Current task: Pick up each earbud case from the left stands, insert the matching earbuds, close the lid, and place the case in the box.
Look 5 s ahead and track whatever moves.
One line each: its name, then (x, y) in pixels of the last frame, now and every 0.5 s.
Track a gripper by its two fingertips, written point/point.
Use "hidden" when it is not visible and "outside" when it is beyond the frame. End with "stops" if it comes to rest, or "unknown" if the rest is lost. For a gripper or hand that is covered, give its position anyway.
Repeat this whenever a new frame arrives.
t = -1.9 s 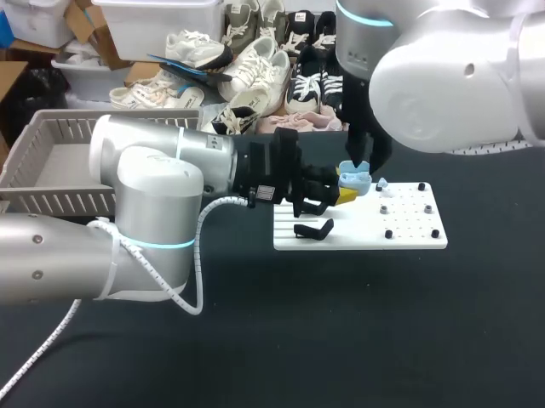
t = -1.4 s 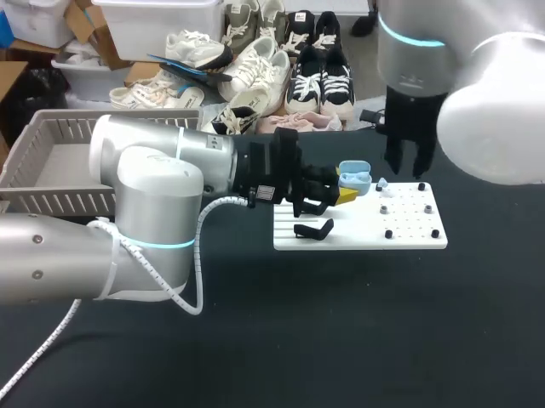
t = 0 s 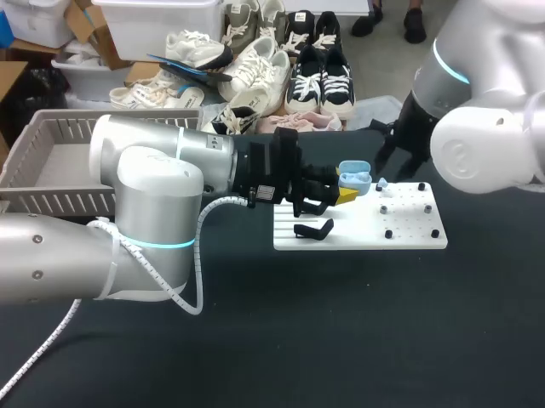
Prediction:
light blue earbud: (382, 184) (382, 184) (382, 184) (382, 184) (382, 184) (382, 184) (382, 184) (390, 182) (398, 181) (407, 179) (418, 177)
robot's right gripper: (381, 173)/(395, 179) (375, 177)/(389, 184) (378, 183)/(393, 192) (377, 182)/(393, 191) (376, 182)/(390, 190) (377, 184)/(389, 191) (379, 186)/(386, 190) (380, 183)/(386, 187) (384, 182)/(391, 185) (406, 181)/(414, 183) (422, 180)/(430, 179)

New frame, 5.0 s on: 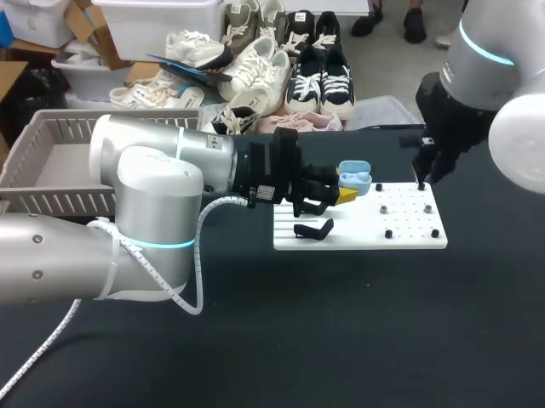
light blue earbud: (418, 177) (405, 168) (377, 159) (354, 160) (342, 166) (349, 168) (353, 170) (355, 173) stops
robot's right gripper: (422, 180)/(430, 179) (412, 174)/(420, 171) (381, 155)/(389, 153) (347, 159)/(354, 156) (337, 162)/(345, 160) (344, 165)/(352, 163) (348, 168)/(357, 166) stops

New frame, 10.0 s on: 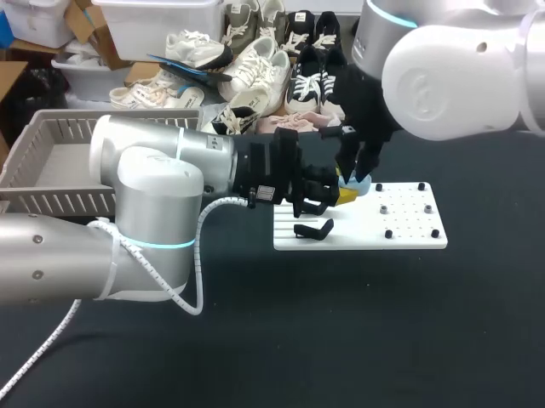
light blue earbud case: (355, 178) (355, 178) (355, 178) (355, 178) (355, 178) (355, 180) (355, 181) (343, 176) (324, 166) (248, 148) (179, 140)
robot's left gripper: (353, 182)/(355, 194) (353, 182)/(355, 193) (353, 182)/(355, 193) (353, 182)/(355, 193) (353, 182)/(355, 193) (353, 182)/(355, 193) (353, 182)/(355, 193) (353, 182)/(355, 193) (323, 166)/(325, 177) (246, 148)/(249, 159) (167, 134)/(171, 144)
robot's right gripper: (348, 179)/(356, 178) (347, 178)/(355, 177) (345, 178)/(358, 176) (350, 156)/(363, 155) (354, 148)/(367, 147) (355, 157)/(368, 156) (355, 159)/(369, 158) (362, 154)/(376, 155) (370, 146)/(384, 147) (358, 142)/(373, 143) (341, 138)/(355, 140)

